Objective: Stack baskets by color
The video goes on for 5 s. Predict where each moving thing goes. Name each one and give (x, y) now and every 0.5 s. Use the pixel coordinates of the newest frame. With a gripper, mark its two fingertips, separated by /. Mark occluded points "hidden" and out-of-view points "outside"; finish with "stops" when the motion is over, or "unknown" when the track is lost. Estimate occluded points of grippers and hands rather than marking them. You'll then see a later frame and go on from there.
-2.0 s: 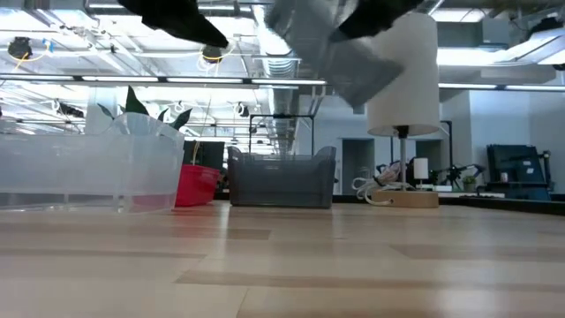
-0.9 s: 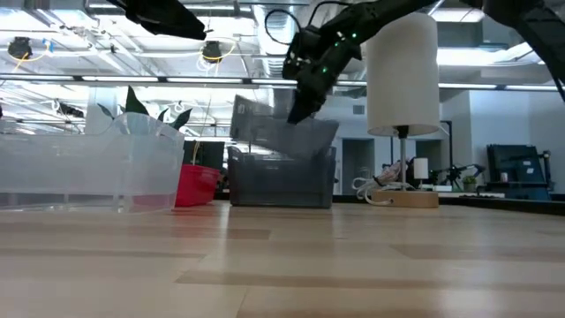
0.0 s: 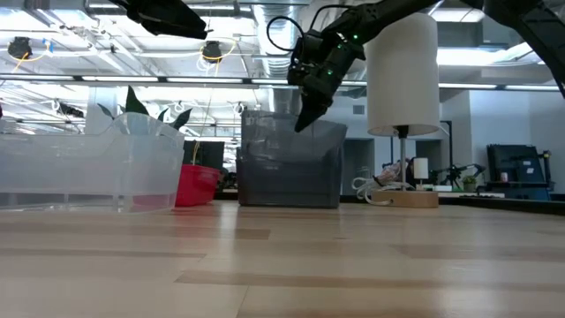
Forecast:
gray translucent basket: (293, 141) (290, 168) stops
small red basket: hidden hidden hidden hidden hidden hidden hidden hidden hidden (195, 61) (191, 109)
robot's left gripper: (206, 37)/(205, 29) (207, 36)/(204, 28) (204, 36)/(194, 23) (129, 8)/outside outside outside outside outside outside (207, 47)/(207, 47) (201, 109)/(201, 109)
robot's right gripper: (295, 134)/(295, 134) (293, 121)/(294, 123) (318, 63)/(316, 71) outside/(387, 18) outside/(388, 22) (383, 43)/(373, 64) (382, 42)/(372, 63) (386, 48)/(376, 68) (386, 47)/(376, 67) (366, 61)/(358, 76) (372, 74)/(362, 86)

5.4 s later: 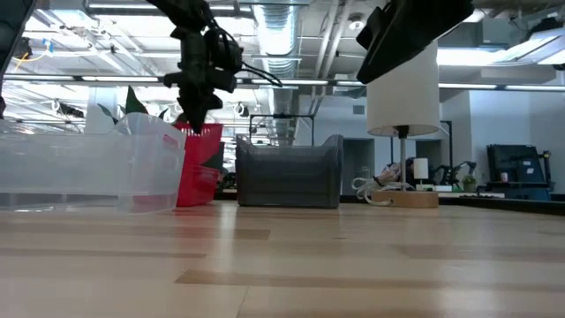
small red basket: (187, 148) (184, 158) (181, 163) (180, 166) (179, 169) (178, 172) (178, 175) stops
robot's left gripper: (196, 133)/(196, 132) (194, 145)/(194, 145) (192, 150)/(190, 150) (193, 151)/(187, 149) (197, 132)/(193, 128) (195, 149)/(195, 149) (202, 154)/(202, 154) (221, 60)/(221, 60) outside outside (217, 15)/outside
robot's right gripper: (370, 76)/(359, 87) (362, 80)/(353, 90) (363, 80)/(354, 90) (367, 84)/(358, 94) (411, 80)/(402, 92) (465, 35)/(448, 54) (462, 37)/(445, 54) (489, 66)/(477, 83) outside outside outside

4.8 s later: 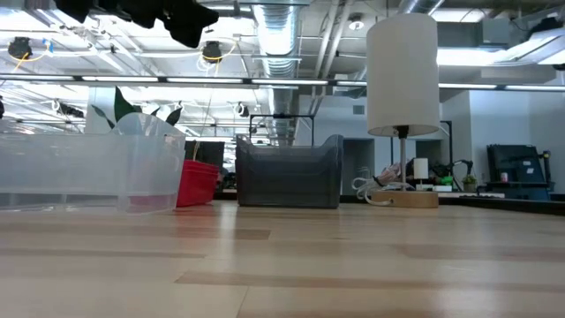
clear plastic basket: hidden hidden (558, 102) (352, 22) (164, 27) (118, 52) (109, 72) (88, 108) (84, 148) stops
robot's left gripper: (216, 17)/outside (217, 17)/outside (187, 48)/(175, 26) (156, 48)/(166, 46) (145, 17)/(158, 21) (158, 23)/(168, 26) (162, 32)/(172, 33) (162, 33)/(171, 34) (163, 41)/(169, 42) (181, 5)/outside outside
robot's right gripper: outside outside outside outside (181, 14)/(181, 14) (143, 64)/(143, 65) (151, 85)/(152, 86) (153, 88)/(157, 92) (164, 52)/(171, 68) outside/(254, 15) outside/(293, 3)

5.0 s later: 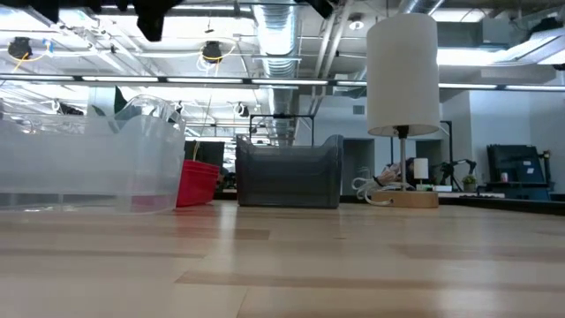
robot's left gripper: outside (185, 14)/outside (155, 26)/(138, 2) (148, 55)/(133, 33) (154, 69)/(144, 50) (157, 88)/(151, 76) stops
robot's right gripper: outside/(293, 3) (350, 36)/(349, 40) (394, 96)/(394, 96) (412, 116)/(412, 117) (433, 118)/(433, 118) (439, 93)/(439, 94) stops

